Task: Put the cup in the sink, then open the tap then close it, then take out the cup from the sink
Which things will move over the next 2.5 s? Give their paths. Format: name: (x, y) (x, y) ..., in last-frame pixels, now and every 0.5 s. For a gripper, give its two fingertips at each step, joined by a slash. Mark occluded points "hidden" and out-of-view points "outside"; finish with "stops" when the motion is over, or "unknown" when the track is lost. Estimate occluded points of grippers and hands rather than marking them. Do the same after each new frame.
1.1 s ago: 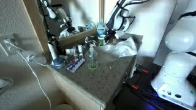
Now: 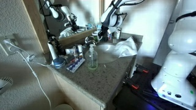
gripper: (100, 38)/(100, 38) (99, 39)/(99, 39) (100, 39)/(99, 40) (102, 37)/(98, 39) (102, 36)/(97, 38) (102, 32)/(97, 35)

